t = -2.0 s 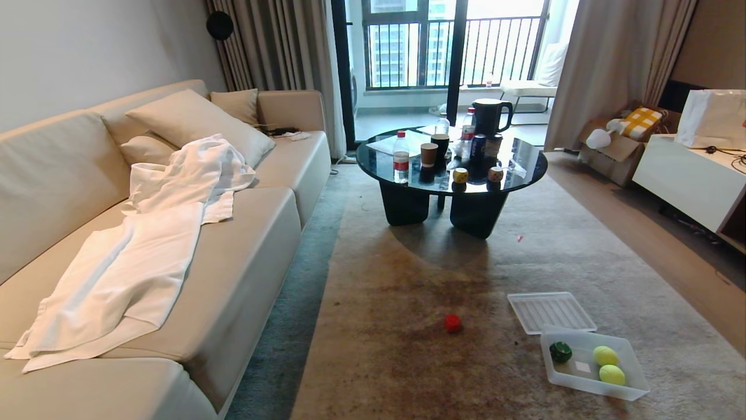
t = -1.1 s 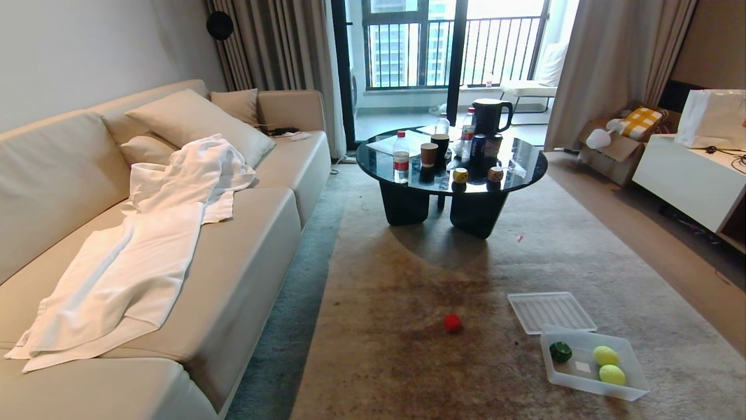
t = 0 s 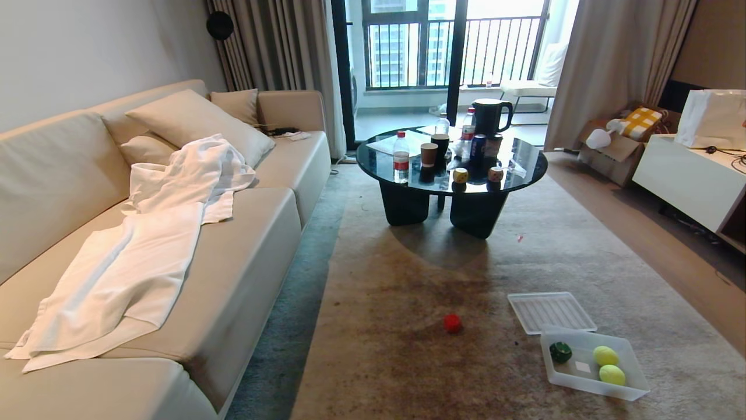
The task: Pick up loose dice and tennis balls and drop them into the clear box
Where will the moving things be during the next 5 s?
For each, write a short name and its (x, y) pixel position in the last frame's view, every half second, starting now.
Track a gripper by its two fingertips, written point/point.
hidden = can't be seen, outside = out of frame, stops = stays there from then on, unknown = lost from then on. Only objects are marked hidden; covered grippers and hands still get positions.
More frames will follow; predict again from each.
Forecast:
red die: (452, 323) (453, 312) (454, 296) (455, 293) (457, 304) (462, 324) (463, 325) (463, 324) (464, 309) (467, 293) (469, 277)
yellow tennis ball: (612, 376) (613, 365) (615, 351) (615, 348) (624, 363) (642, 392) (643, 394) (643, 393) (645, 379) (649, 365) (655, 352)
green die: (561, 351) (561, 342) (563, 326) (564, 323) (571, 336) (585, 362) (586, 364) (586, 363) (589, 348) (594, 332) (600, 318)

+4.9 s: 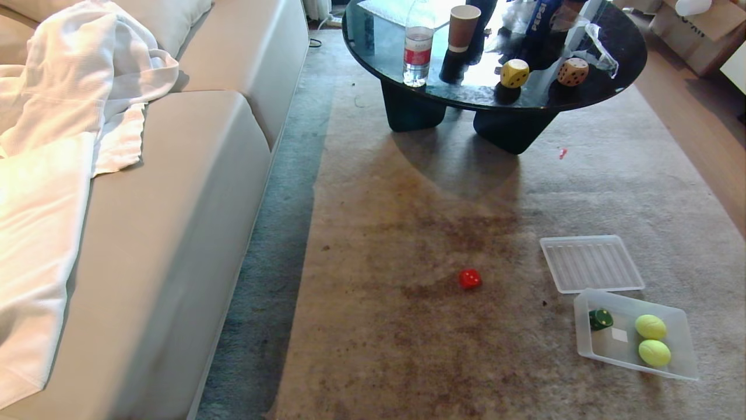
red die: (469, 279) (473, 264) (479, 248) (485, 232) (493, 217) (503, 203) stops
yellow tennis ball: (654, 354) (662, 340) (671, 328) (682, 317) (696, 306) (711, 297) stops
green die: (599, 320) (608, 305) (618, 291) (631, 279) (646, 267) (664, 256) (669, 253) (669, 253) hidden hidden hidden
robot's right gripper: outside outside outside outside outside outside outside outside (588, 255)/(590, 255) (511, 230)/(530, 227) (499, 237)/(532, 222)

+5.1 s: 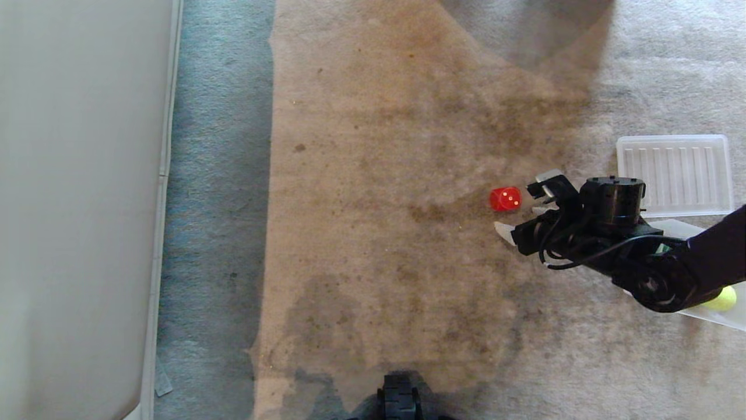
red die: (505, 199) (505, 199) (505, 199) (510, 200) (541, 227) (631, 317) (720, 407) hidden hidden hidden hidden
robot's right gripper: (497, 231)/(532, 215) (489, 212)/(528, 195) (483, 212)/(521, 197) (493, 207)/(513, 199) (512, 218)/(534, 209) (641, 276)/(675, 266) outside outside outside stops

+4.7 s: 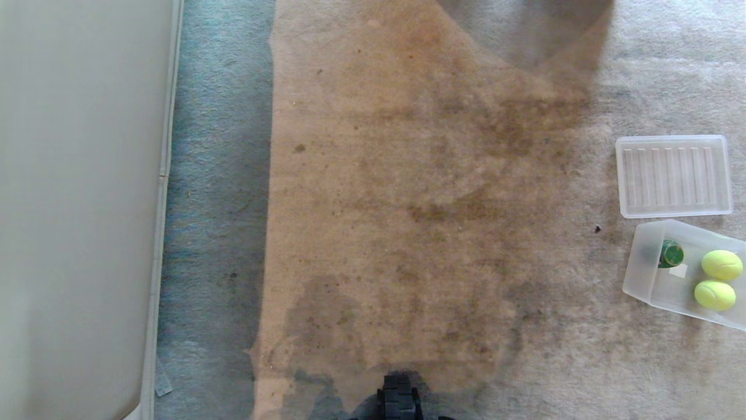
yellow tennis ball: (715, 295) (709, 297) (699, 303) (690, 310) (690, 317) (698, 360) (676, 338) (653, 312) (614, 279) (548, 234) (535, 229)
green die: (669, 253) (663, 258) (652, 265) (641, 273) (640, 280) (649, 322) (624, 305) (596, 284) (555, 259) (488, 229) (474, 225)

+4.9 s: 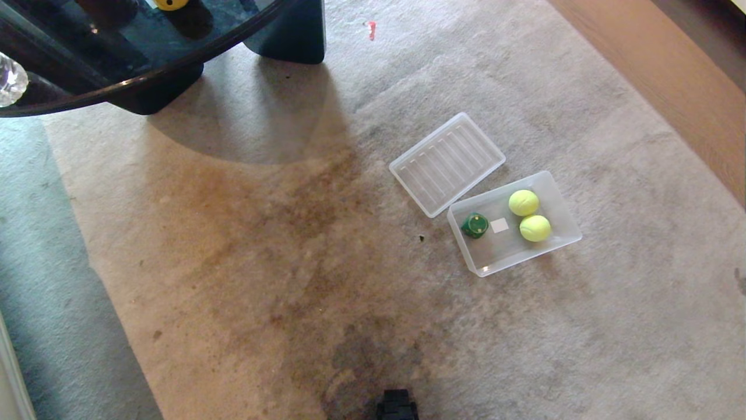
red die: hidden hidden hidden hidden (600, 227) (542, 213) (514, 224) (516, 239) stops
robot's right gripper: outside outside outside (700, 293)/(735, 298) (576, 225)/(601, 230) (519, 213)/(538, 216) (499, 221)/(524, 225) (518, 231)/(546, 234) (613, 264)/(614, 264) outside outside

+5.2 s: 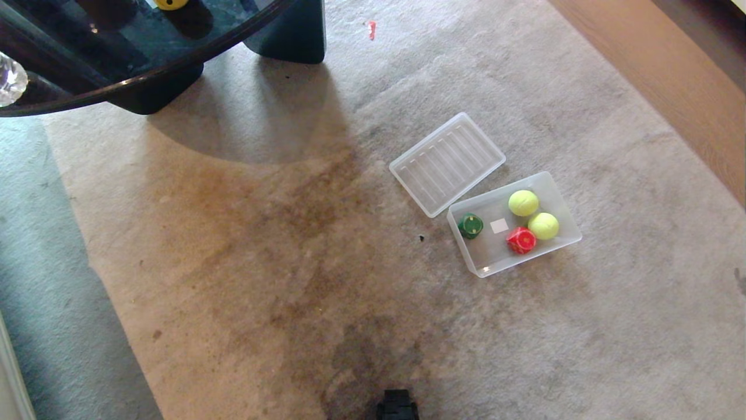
red die: (521, 240) (521, 240) (521, 240) (521, 240) (521, 240) (521, 240) (519, 243) (512, 256) (507, 266) stops
yellow tennis ball: (543, 226) (543, 226) (543, 226) (543, 226) (543, 226) (543, 226) (541, 229) (532, 242) (525, 252) stops
green die: (470, 226) (470, 226) (470, 226) (470, 226) (470, 226) (470, 226) (468, 229) (463, 243) (460, 254) stops

